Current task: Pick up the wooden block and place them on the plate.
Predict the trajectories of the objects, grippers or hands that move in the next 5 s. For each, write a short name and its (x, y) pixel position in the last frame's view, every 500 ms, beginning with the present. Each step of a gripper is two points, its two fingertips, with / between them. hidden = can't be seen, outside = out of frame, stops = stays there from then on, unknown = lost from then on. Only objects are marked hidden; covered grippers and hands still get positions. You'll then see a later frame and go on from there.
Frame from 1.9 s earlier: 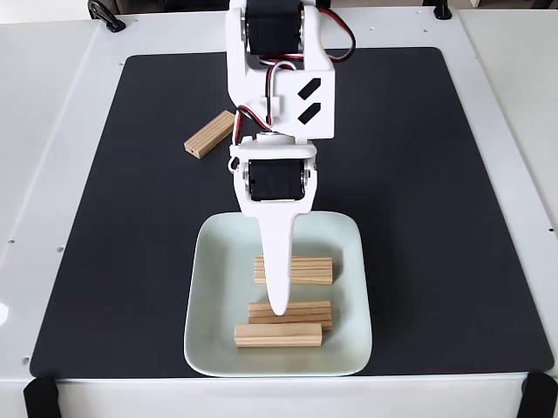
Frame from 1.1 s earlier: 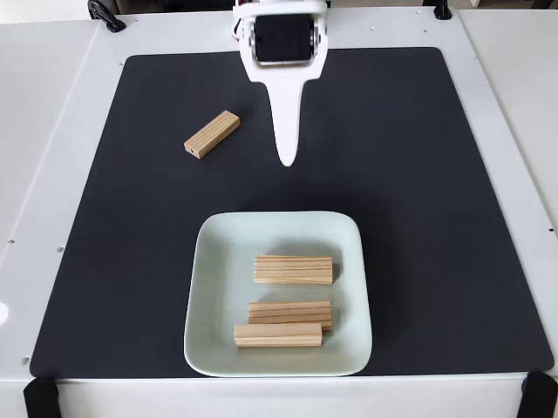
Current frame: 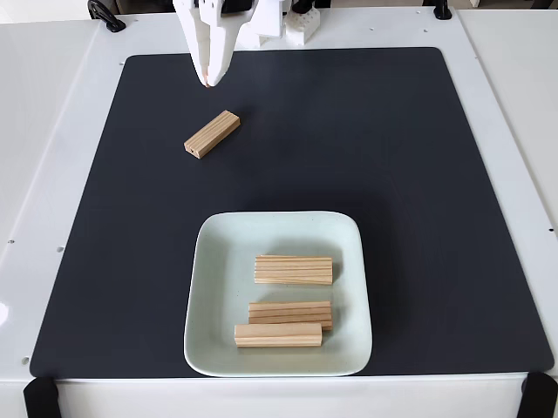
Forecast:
gripper: (208, 87)/(208, 87) (193, 96)/(193, 96) (192, 120)/(192, 121) (211, 118)/(211, 118) (207, 116)/(260, 137) (206, 114)/(258, 136) (202, 126)/(251, 147) (209, 130)/(257, 152) (211, 130)/(257, 153) (211, 131)/(254, 152) (211, 132)/(221, 137)

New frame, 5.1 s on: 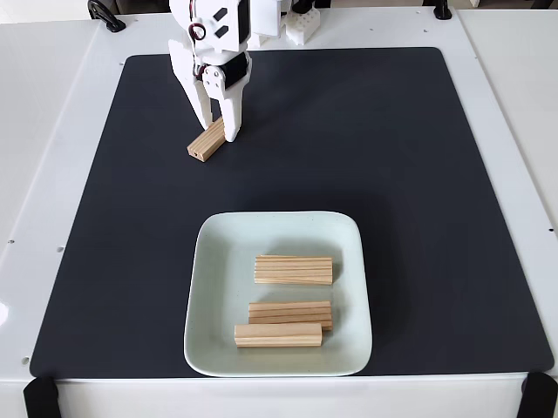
wooden block: (214, 137) (208, 150) (257, 190) (271, 257) (278, 267) (282, 268) (287, 278) (288, 303) stops
gripper: (211, 132)/(221, 137) (205, 145)/(212, 151) (262, 191)/(268, 196) (286, 259)/(289, 267) (288, 270)/(289, 279) (303, 270)/(304, 278) (299, 270)/(300, 282) (296, 271)/(299, 293) (295, 193)/(297, 201) (322, 39)/(322, 39) outside

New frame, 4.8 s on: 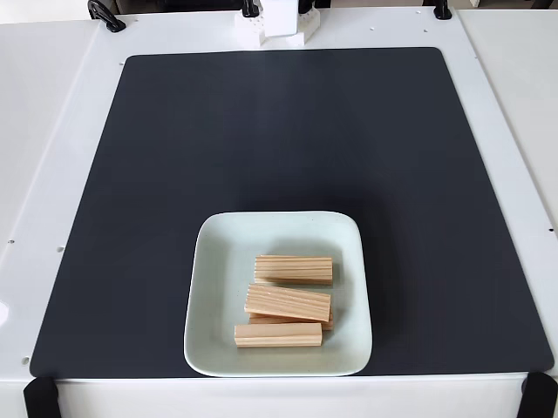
gripper: outside outside outside (272, 63)/(272, 63) (275, 98)/(275, 98) stops

